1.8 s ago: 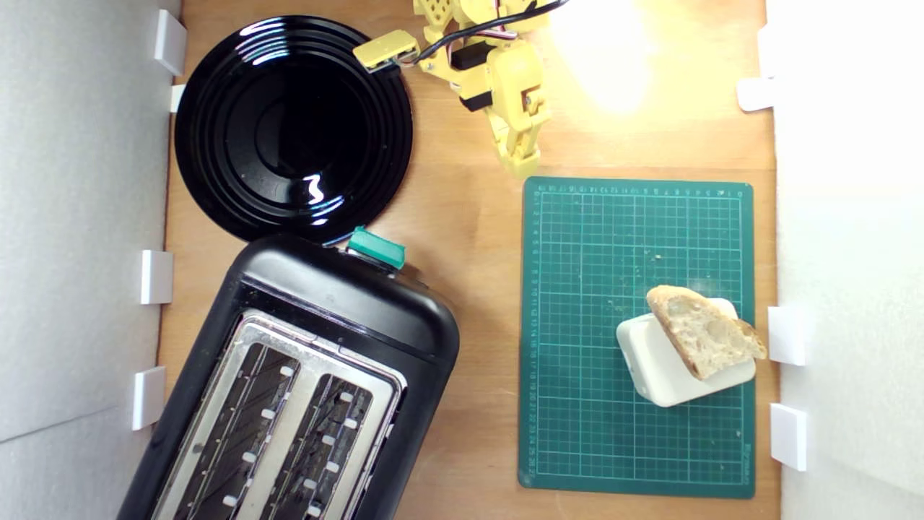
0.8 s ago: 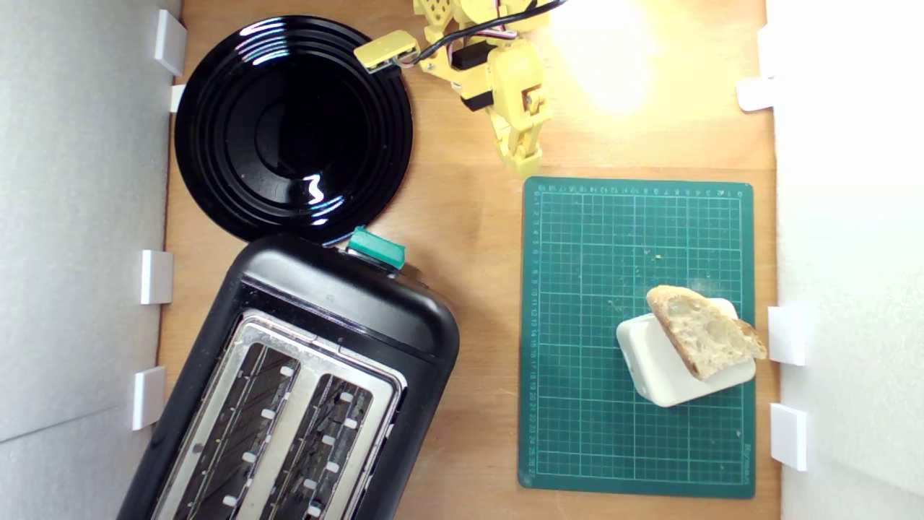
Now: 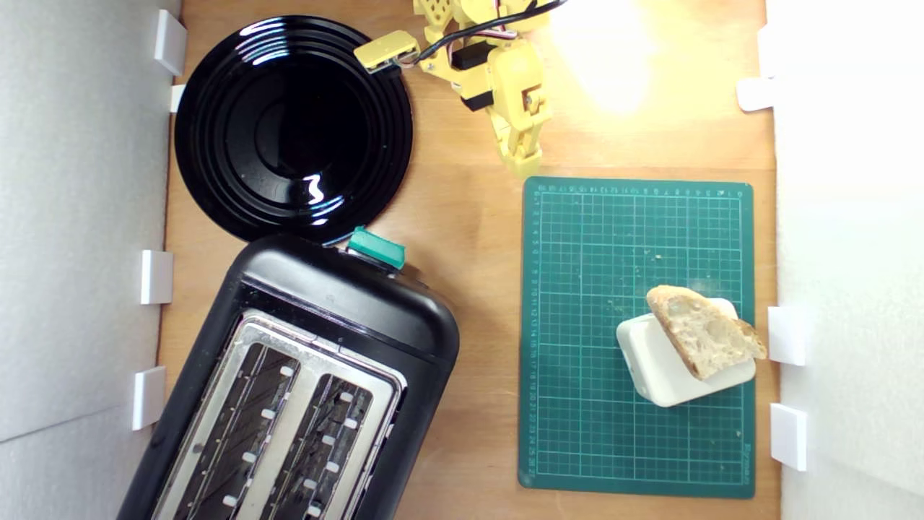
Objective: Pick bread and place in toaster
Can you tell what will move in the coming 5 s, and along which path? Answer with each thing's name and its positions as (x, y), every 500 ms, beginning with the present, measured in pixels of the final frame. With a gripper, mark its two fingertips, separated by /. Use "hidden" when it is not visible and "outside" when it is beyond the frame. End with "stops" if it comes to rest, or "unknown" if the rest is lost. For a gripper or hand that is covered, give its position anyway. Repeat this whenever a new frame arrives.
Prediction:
yellow robot gripper: (518, 169)/(525, 173) (518, 169)/(525, 173) (535, 182)/(544, 186) (552, 194)/(562, 199) (569, 207)/(580, 212) (583, 208)/(596, 215) (584, 212)/(601, 220) (584, 212)/(605, 222) (581, 213)/(611, 226) (577, 212)/(616, 229) (576, 214)/(621, 235)

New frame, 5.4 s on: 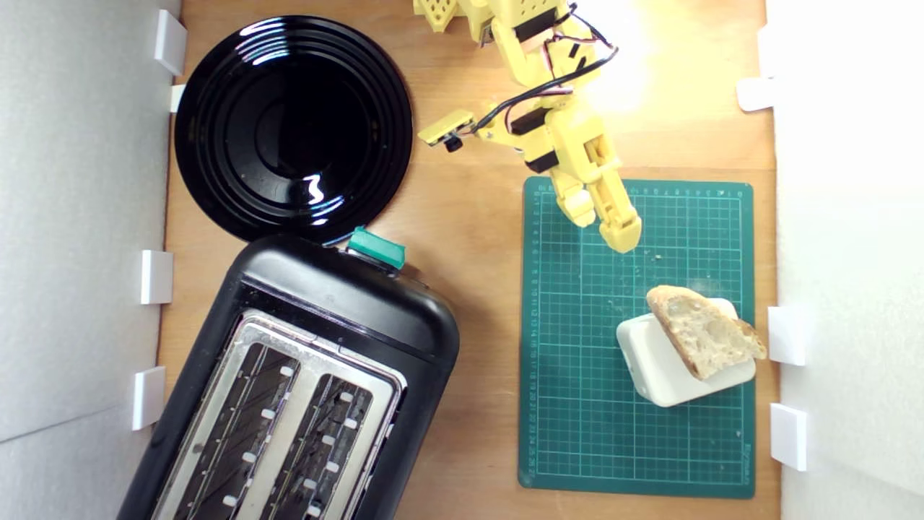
yellow robot gripper: (583, 224)/(627, 248) (603, 227)/(646, 252) (613, 241)/(658, 267) (626, 260)/(671, 287) (634, 274)/(681, 303) (640, 289)/(690, 318) (645, 302)/(697, 329) (650, 306)/(703, 333) (659, 309)/(702, 329) (668, 313)/(699, 324) (670, 313)/(700, 325)

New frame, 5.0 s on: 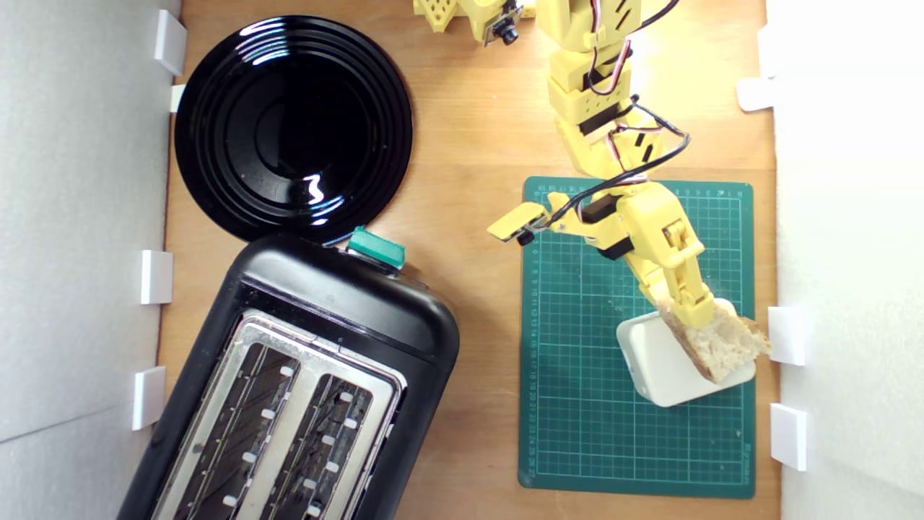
slice of bread: (713, 338) (731, 368) (735, 395) (680, 388) (595, 368) (510, 348) (430, 319) (354, 286) (297, 270) (277, 266) (267, 270)
yellow robot gripper: (670, 313)/(700, 325) (679, 334)/(711, 349) (668, 350)/(711, 365) (610, 338)/(664, 351) (531, 316)/(595, 326) (453, 293)/(526, 302) (383, 268)/(454, 280) (318, 240)/(381, 260) (266, 220)/(329, 246) (246, 217)/(309, 243) (235, 224)/(296, 250)

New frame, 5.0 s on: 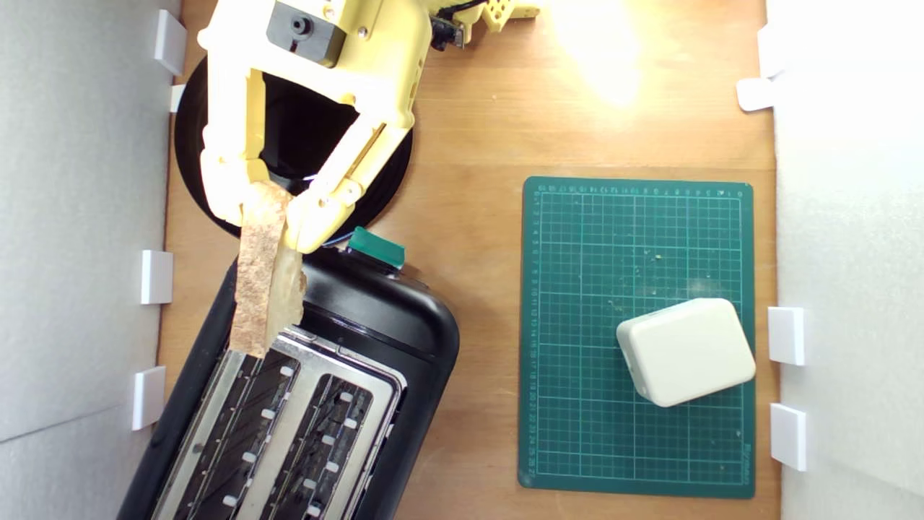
slice of bread: (267, 270) (262, 287) (256, 305) (253, 318) (250, 323) (247, 326) (245, 333) (240, 351) (240, 371) (247, 383) (249, 399)
yellow robot gripper: (235, 224)/(296, 250) (229, 240)/(290, 266) (221, 260)/(282, 286) (217, 274)/(277, 299) (214, 279)/(272, 305) (211, 283)/(269, 309) (209, 290)/(267, 317) (205, 307)/(262, 334) (211, 327)/(267, 351) (217, 344)/(270, 366) (220, 362)/(272, 383)

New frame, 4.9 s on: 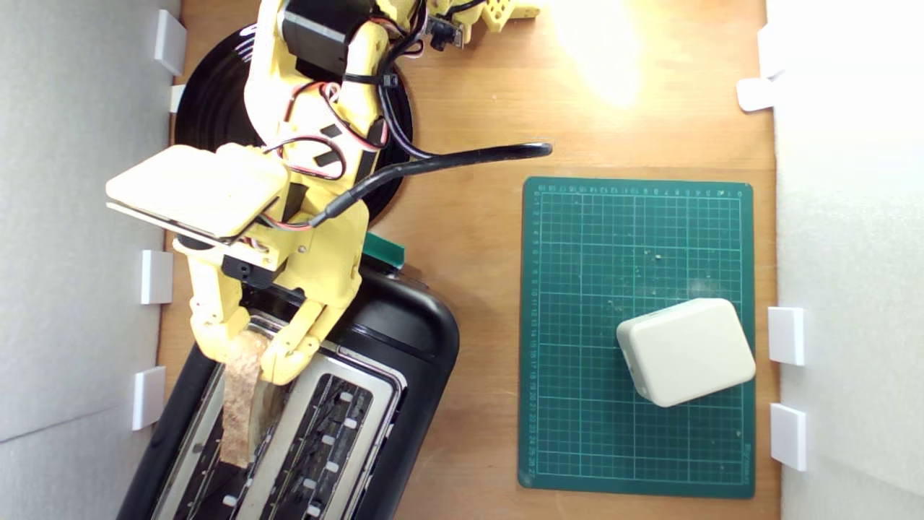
slice of bread: (248, 397) (251, 404) (248, 407) (251, 403) (266, 407) stops
yellow robot gripper: (219, 360)/(271, 381) (223, 369)/(272, 391) (216, 371)/(270, 395) (214, 368)/(278, 396) (258, 360)/(323, 392) (269, 326)/(350, 357) (370, 283)/(433, 304) (492, 237)/(531, 248) (561, 198)/(582, 203) (549, 170)/(564, 175) (541, 160)/(556, 165)

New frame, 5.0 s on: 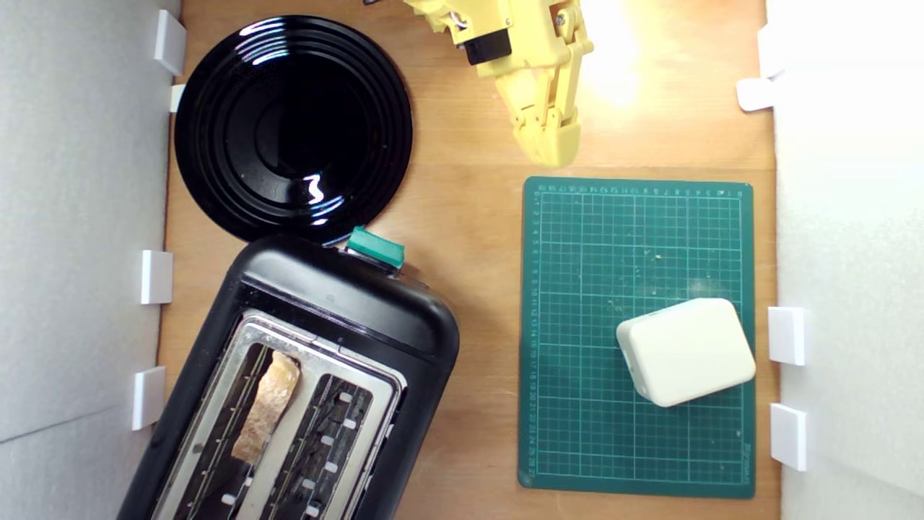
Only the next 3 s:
yellow robot gripper: (541, 160)/(556, 165) (534, 165)/(547, 170) (528, 173)/(538, 179) (517, 178)/(524, 183) stops

